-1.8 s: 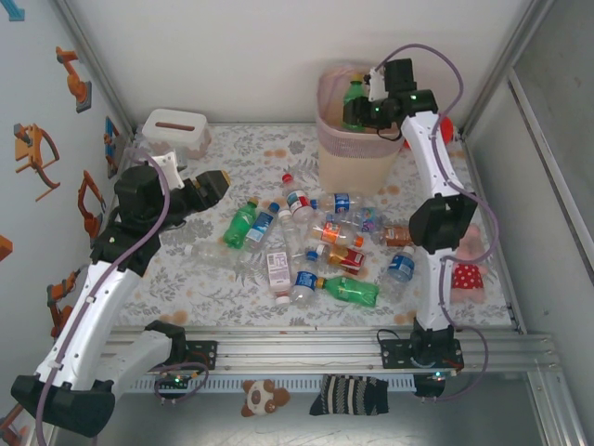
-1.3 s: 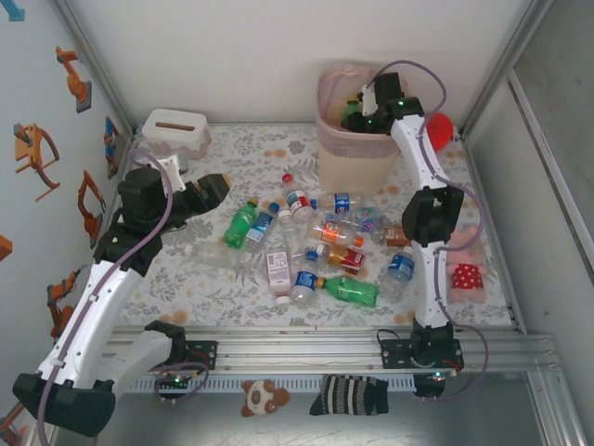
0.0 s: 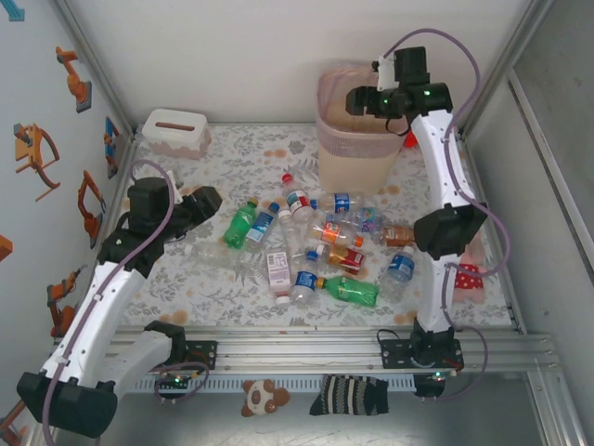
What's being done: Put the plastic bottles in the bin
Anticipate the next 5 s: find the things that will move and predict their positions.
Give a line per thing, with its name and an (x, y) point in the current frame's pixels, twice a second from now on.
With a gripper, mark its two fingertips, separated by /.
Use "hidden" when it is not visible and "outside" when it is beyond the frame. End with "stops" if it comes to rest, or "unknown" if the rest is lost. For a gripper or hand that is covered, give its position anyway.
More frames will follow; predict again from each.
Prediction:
clear bottle with white cap: (219, 256) (219, 256) (219, 256) (219, 256) (219, 256) (219, 256) (219, 256) (217, 255) (202, 238) (217, 217) (245, 213)
robot's left gripper: (201, 204)/(217, 195) (178, 228)/(191, 214) (175, 242)/(184, 227) (183, 252)/(190, 236) (186, 255)/(191, 240) (187, 257)/(192, 240) (189, 258)/(193, 246) (186, 256)/(189, 248) (174, 230)/(177, 222) (185, 188)/(189, 184) (224, 171)/(228, 175)
robot's right gripper: (349, 105)/(373, 106) (363, 93)/(390, 93) (375, 110)/(403, 110) (379, 120)/(408, 120) (381, 122)/(411, 121) (381, 123)/(411, 123) (382, 123)/(411, 123) (382, 123)/(411, 122) (380, 120)/(409, 119) (356, 126)/(378, 121) (316, 157)/(331, 142)

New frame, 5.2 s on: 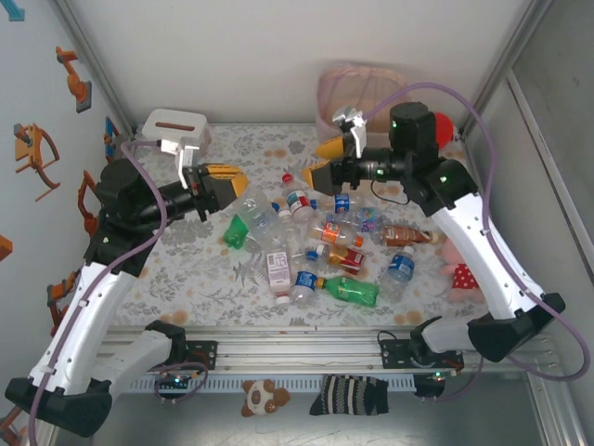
clear bottle with white cap: (258, 216) (271, 214) (284, 212) (290, 212) (290, 210) (319, 142) (348, 110) (375, 91) hidden hidden hidden
robot's left gripper: (241, 173)/(245, 180) (269, 177)/(270, 187) (275, 174)/(276, 184) (276, 172)/(277, 183) (269, 161)/(274, 183) (246, 158)/(259, 182) (245, 161)/(259, 183) (247, 164)/(261, 185) (247, 167)/(263, 186) stops
robot's right gripper: (303, 173)/(315, 154) (290, 228)/(289, 192) (289, 242)/(286, 211) (289, 240)/(286, 218) (288, 238)/(287, 218) (308, 173)/(317, 160) (352, 98)/(368, 97) (365, 108)/(382, 109) (360, 121)/(376, 122) (360, 136)/(376, 136) (360, 135)/(384, 136)

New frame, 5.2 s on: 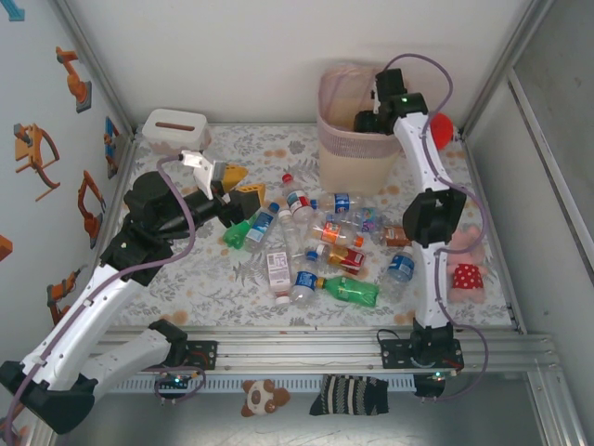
green bottle with yellow cap: (240, 224) (240, 224) (240, 224) (240, 224) (240, 224) (231, 222) (227, 221) (227, 215) (228, 208) (234, 200) (260, 188)
robot's left gripper: (247, 171)/(263, 188) (244, 181)/(263, 193) (235, 191)/(253, 198) (228, 213)/(246, 218) (228, 217)/(247, 221) (225, 223)/(243, 226) (218, 228)/(237, 230) (216, 238)/(235, 240) (217, 239)/(234, 240) (222, 217)/(238, 219) (262, 193)/(273, 202)
robot's right gripper: (361, 130)/(386, 131) (372, 101)/(399, 103) (384, 114)/(413, 116) (387, 139)/(416, 142) (388, 140)/(417, 142) (384, 132)/(413, 134) (384, 135)/(411, 138) (386, 135)/(413, 138) (384, 136)/(412, 139) (379, 135)/(405, 137) (356, 133)/(377, 130)

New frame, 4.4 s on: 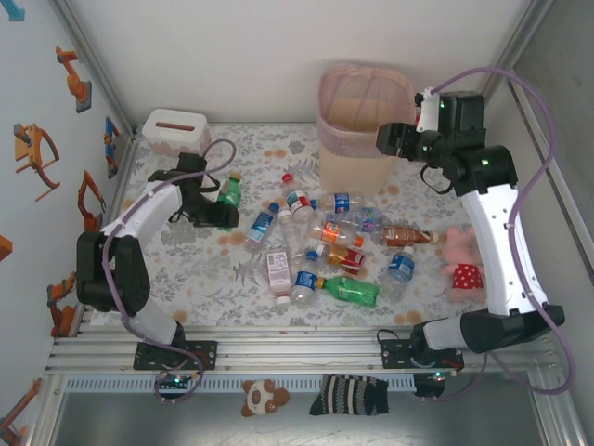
green bottle with yellow cap: (228, 203) (254, 190) (280, 178) (298, 173) (300, 181) (299, 184) (303, 169) (322, 131) (351, 88) (352, 96) (344, 110)
robot's left gripper: (218, 223)/(235, 225) (256, 199)/(268, 206) (286, 178)/(290, 194) (310, 194)/(305, 215) (313, 200)/(303, 224) (313, 203)/(302, 226) (310, 199)/(300, 228) (284, 192)/(289, 227) (267, 184)/(283, 210) stops
robot's right gripper: (381, 135)/(408, 138) (361, 133)/(383, 132) (333, 142)/(348, 130) (304, 183)/(302, 149) (302, 204)/(293, 171) (300, 200)/(293, 175) (298, 199)/(293, 175) (313, 135)/(320, 119) (346, 79)/(362, 79) (343, 103)/(357, 107) (334, 111)/(347, 115)

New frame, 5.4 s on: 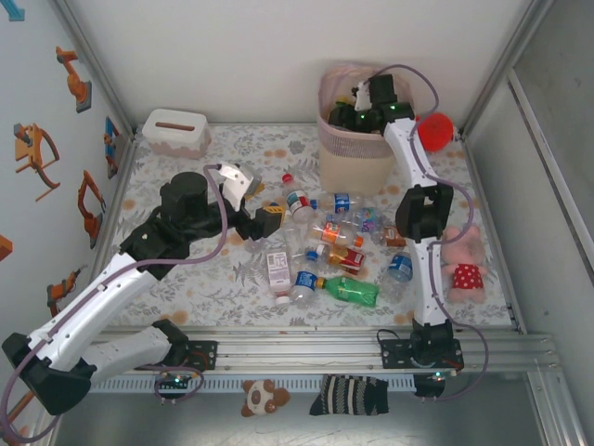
clear bottle with blue cap and blue label: (261, 228) (261, 228) (261, 228) (261, 228) (261, 228) (261, 228) (261, 228) (260, 227) (260, 221) (269, 195) (280, 169)
robot's left gripper: (264, 186)/(283, 210) (264, 188)/(283, 210) (258, 190)/(279, 211) (257, 195)/(277, 214) (258, 205)/(278, 219) (251, 219)/(270, 230) (250, 233)/(268, 244) (251, 238)/(266, 247) (252, 238)/(264, 245) (260, 214)/(273, 221) (281, 181)/(290, 190)
robot's right gripper: (329, 123)/(341, 128) (331, 139)/(343, 143) (330, 138)/(349, 144) (337, 108)/(358, 114) (351, 99)/(375, 103) (364, 132)/(389, 135) (371, 147)/(397, 149) (371, 149)/(397, 151) (370, 149)/(397, 151) (359, 143)/(389, 146) (352, 137)/(370, 134)

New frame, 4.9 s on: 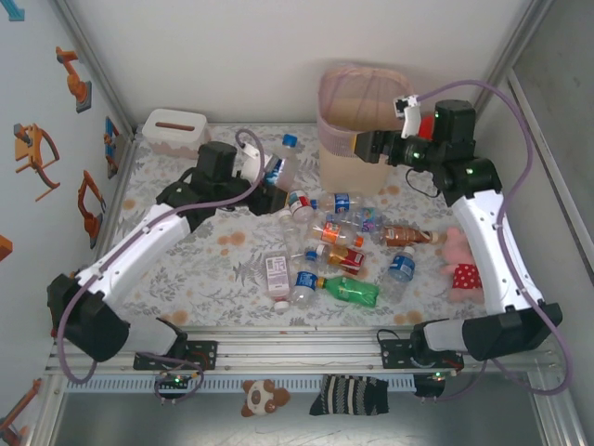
clear bottle with blue cap and blue label: (279, 170) (281, 167) (283, 166) (285, 168) (290, 162) (315, 133) (340, 103) (358, 89) (361, 99) (354, 113) (353, 125)
robot's left gripper: (277, 188)/(288, 196) (290, 174)/(293, 190) (294, 184)/(293, 202) (295, 185)/(293, 203) (295, 186)/(293, 203) (290, 183)/(290, 211) (267, 190)/(276, 218) (262, 191)/(273, 218) (261, 196)/(274, 220) stops
robot's right gripper: (352, 140)/(373, 140) (329, 144)/(340, 126) (294, 179)/(293, 144) (277, 179)/(277, 156) (277, 174)/(277, 156) (276, 167)/(278, 151) (318, 105)/(329, 96) (355, 75)/(371, 76) (352, 94)/(367, 97) (344, 115)/(359, 117) (343, 134)/(357, 135)

